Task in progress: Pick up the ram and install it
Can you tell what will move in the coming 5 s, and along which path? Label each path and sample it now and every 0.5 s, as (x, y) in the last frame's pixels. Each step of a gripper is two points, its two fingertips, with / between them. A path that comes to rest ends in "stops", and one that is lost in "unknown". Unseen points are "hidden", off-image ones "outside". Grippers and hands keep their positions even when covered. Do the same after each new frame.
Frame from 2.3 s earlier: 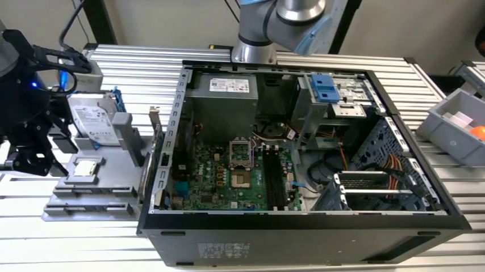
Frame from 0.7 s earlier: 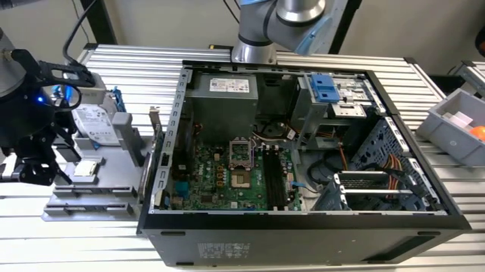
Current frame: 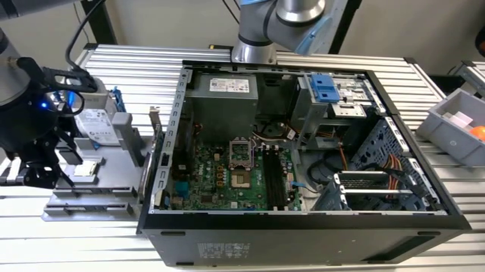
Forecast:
gripper: (77, 149)/(57, 197) (78, 151)/(58, 199) (79, 153)/(59, 201) (79, 157)/(59, 205) (80, 159)/(61, 207) (82, 161)/(62, 209) (83, 162)/(64, 210) (84, 164)/(65, 212) (85, 167)/(66, 215) (85, 170)/(66, 218) (85, 173)/(67, 221)

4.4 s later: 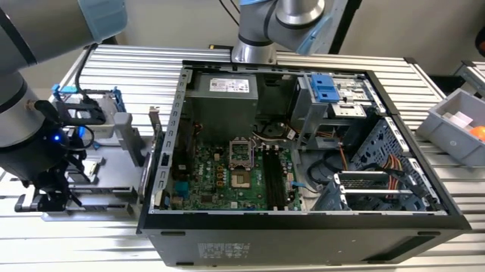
gripper: (85, 169)/(66, 217) (85, 172)/(66, 220) (86, 175)/(67, 224) (86, 178)/(68, 227) (88, 180)/(70, 228) (89, 182)/(72, 230) (91, 183)/(74, 231) (92, 184)/(76, 231) stops

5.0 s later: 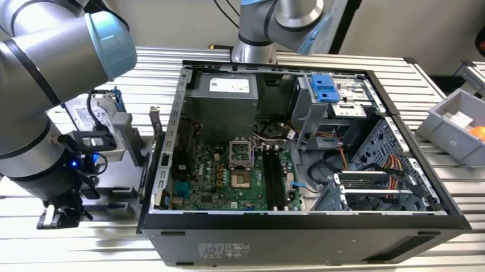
gripper: (95, 186)/(79, 232) (95, 186)/(79, 232) (95, 186)/(79, 232) (95, 186)/(79, 232) (95, 186)/(80, 232) (96, 185)/(80, 231) (94, 194)/(84, 223) (91, 209)/(91, 209) stops

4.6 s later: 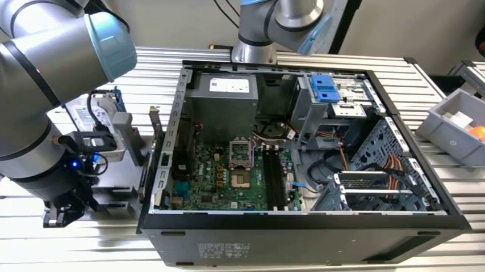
RAM stick: (89, 208) (88, 207) (88, 206) (87, 206) (86, 204) (85, 203) (84, 202) (84, 200) (83, 199) stops
gripper: (91, 209)/(91, 209) (91, 209)/(91, 209) (91, 209)/(91, 209) (89, 207)/(89, 207) (88, 206)/(88, 206) (87, 204)/(87, 204) (86, 204)/(86, 204) (85, 203)/(85, 203) stops

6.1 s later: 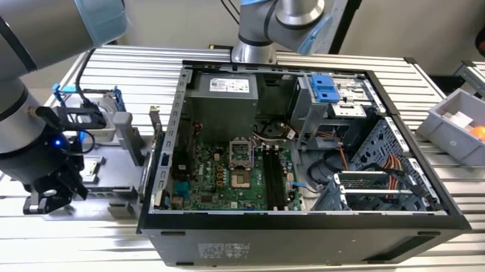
RAM stick: (80, 194) (79, 193) (78, 192) (77, 191) (76, 190) (76, 189) (75, 188) (74, 187) (73, 185) stops
gripper: (80, 197)/(80, 197) (79, 196)/(79, 196) (78, 195)/(78, 195) (77, 193)/(77, 193) (76, 192)/(76, 192) (75, 191)/(75, 191) (74, 190)/(74, 190) (72, 188)/(72, 188) (71, 187)/(71, 187) stops

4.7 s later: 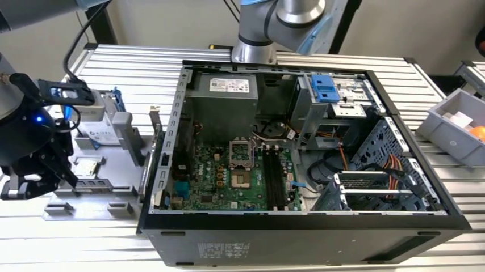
RAM stick: (71, 183) (70, 181) (69, 180) (69, 178) (67, 177) (66, 175) (65, 174) (64, 172) (63, 171) stops
gripper: (69, 185)/(69, 185) (68, 184)/(68, 184) (67, 183)/(67, 183) (65, 180)/(65, 180) (63, 179)/(63, 179) (62, 177)/(62, 177) (60, 175)/(60, 175) (59, 174)/(59, 174) (58, 173)/(58, 173) (56, 171)/(56, 171) (55, 170)/(55, 170)

